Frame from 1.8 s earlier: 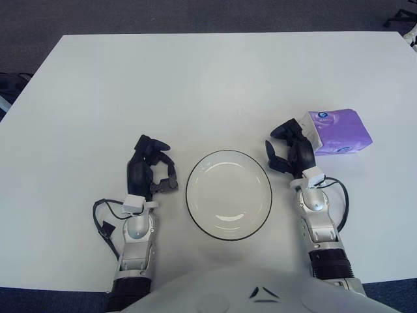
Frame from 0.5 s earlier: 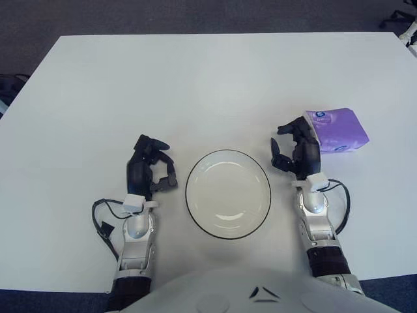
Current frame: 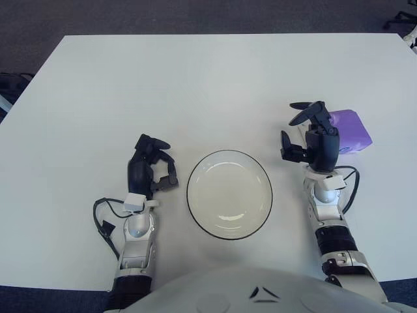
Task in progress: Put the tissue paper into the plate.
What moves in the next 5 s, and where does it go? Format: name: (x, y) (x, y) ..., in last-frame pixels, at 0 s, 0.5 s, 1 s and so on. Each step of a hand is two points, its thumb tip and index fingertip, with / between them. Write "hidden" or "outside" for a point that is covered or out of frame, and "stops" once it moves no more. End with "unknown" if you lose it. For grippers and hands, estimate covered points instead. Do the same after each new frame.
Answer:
right robot hand: (283, 131)/(289, 125) (294, 131)/(299, 123) (305, 120)/(324, 90) (317, 109)/(349, 57) (334, 115)/(365, 61) (339, 110)/(360, 55) (340, 113)/(350, 63) (346, 127)/(336, 78) (352, 141)/(334, 91) (357, 151)/(334, 99) (354, 155)/(329, 104)

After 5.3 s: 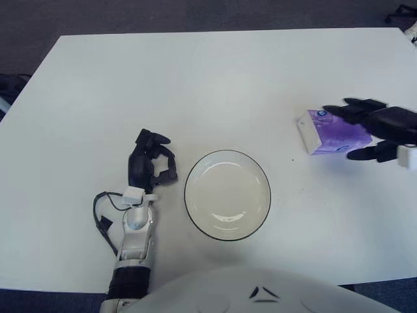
purple tissue pack: (336, 132) (336, 132) (335, 132) (334, 131) (335, 131) (339, 132) (344, 134) (349, 137) (355, 139) stops
right robot hand: (347, 156)/(323, 107) (329, 157)/(299, 113) (321, 158)/(289, 117) (317, 157)/(286, 116) (315, 156)/(286, 115) (314, 155)/(291, 112) (315, 154)/(298, 109) (317, 153)/(305, 107) (323, 152)/(318, 103) (329, 147)/(333, 94) (332, 145)/(340, 89)

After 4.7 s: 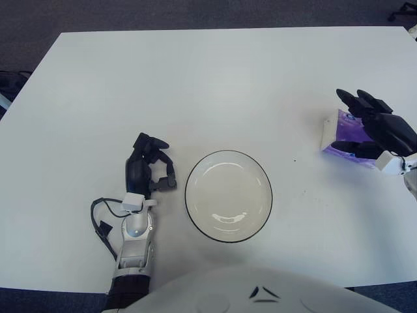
purple tissue pack: (357, 139) (357, 139) (357, 139) (354, 137) (348, 133) (346, 131) (345, 131) stops
right robot hand: (331, 145)/(337, 90) (333, 145)/(342, 89) (334, 145)/(345, 88) (333, 154)/(340, 99) (326, 163)/(327, 112) (324, 164)/(323, 111) (323, 164)/(321, 111) (323, 163)/(322, 110) (326, 156)/(331, 101) (331, 148)/(340, 91) (331, 145)/(341, 85)

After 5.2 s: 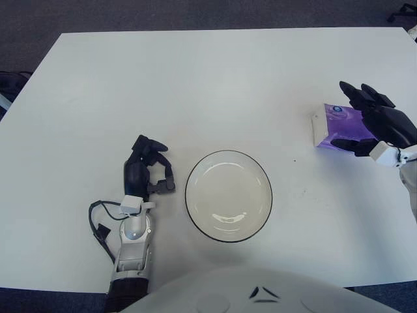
purple tissue pack: (347, 128) (348, 129) (348, 128) (346, 127) (346, 127) (346, 127) (345, 126) (345, 124) (345, 123) (344, 124) (334, 115)
right robot hand: (330, 142)/(339, 82) (321, 139)/(322, 84) (317, 139)/(315, 91) (315, 143)/(310, 96) (314, 145)/(308, 99) (314, 145)/(308, 99) (313, 140)/(310, 99) (313, 137)/(314, 114) (314, 135)/(318, 123) (315, 132)/(320, 124) (316, 118)/(322, 111)

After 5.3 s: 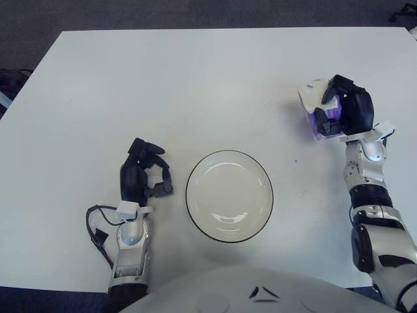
purple tissue pack: (327, 109) (323, 90) (298, 91) (280, 106) (253, 129) (235, 151) (234, 162) (231, 164) (231, 165) (233, 165) (237, 163)
left robot hand: (171, 187)/(165, 153) (171, 187)/(165, 152) (171, 185)/(165, 150) (172, 183)/(165, 148) (172, 181)/(166, 146) (172, 180)/(166, 145) (172, 179)/(165, 145) (172, 179)/(165, 144) (171, 176)/(164, 142) stops
right robot hand: (317, 109)/(323, 103) (327, 90)/(334, 87) (308, 98)/(315, 91) (304, 115)/(303, 104) (273, 146)/(272, 136) (251, 174)/(250, 167) (250, 187)/(241, 181) (244, 190)/(216, 179) (247, 189)/(202, 166) (251, 187)/(196, 156) (256, 184)/(200, 150)

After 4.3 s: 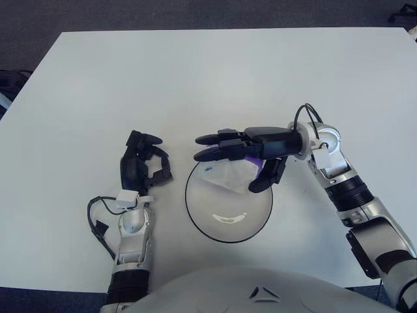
purple tissue pack: (231, 166) (235, 164) (239, 162) (248, 173) (237, 186) (228, 193) (231, 192) stops
right robot hand: (250, 188)/(194, 158) (254, 185)/(198, 153) (259, 182)/(203, 147) (279, 186)/(227, 150) (295, 178)/(233, 156) (293, 196)/(228, 176) (290, 187)/(224, 160) (288, 183)/(225, 153) (293, 177)/(231, 147) (287, 168)/(242, 138) (273, 158)/(255, 125)

